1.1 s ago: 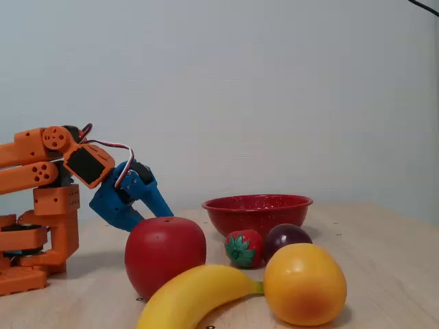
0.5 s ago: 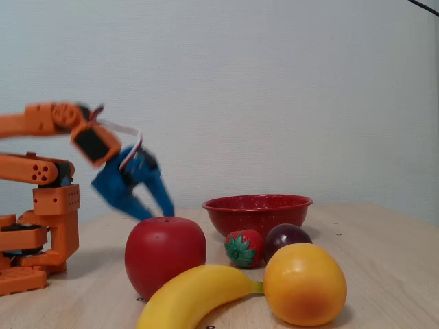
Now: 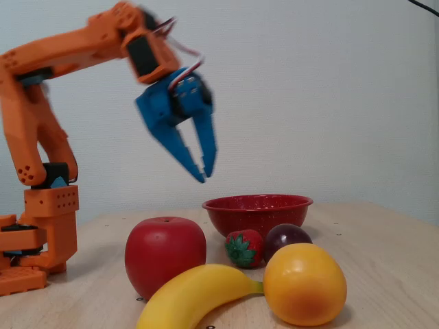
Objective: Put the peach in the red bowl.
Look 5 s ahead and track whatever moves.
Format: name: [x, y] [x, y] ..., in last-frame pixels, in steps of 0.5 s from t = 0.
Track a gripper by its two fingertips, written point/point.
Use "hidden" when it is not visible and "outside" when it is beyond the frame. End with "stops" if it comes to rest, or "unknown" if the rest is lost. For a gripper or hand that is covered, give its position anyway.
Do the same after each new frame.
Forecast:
yellow-orange peach: [305, 284] [305, 284] [305, 284] [300, 284] [293, 284] [301, 250] [307, 111] [249, 108] [244, 159] [240, 211] [259, 212]
blue robot gripper: [203, 182]/[209, 177] [248, 194]/[261, 188] [230, 230]/[335, 195] [228, 286]/[342, 267] [244, 308]/[351, 288] [263, 276]/[353, 251] [286, 143]/[346, 94] [240, 128]/[273, 92] [240, 163]/[278, 133] [239, 198]/[283, 175] [222, 150]/[227, 146]

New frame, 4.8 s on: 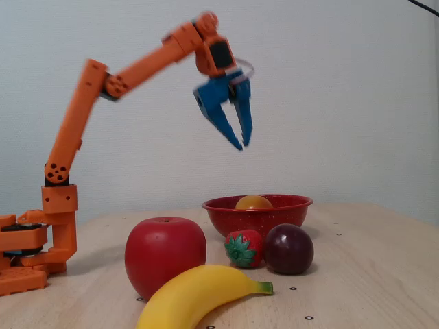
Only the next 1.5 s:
yellow-orange peach: [254, 212] [266, 213] stops
blue robot gripper: [241, 150]/[246, 146] [193, 151]/[198, 145] [145, 241]/[153, 232] [148, 260]/[156, 251]

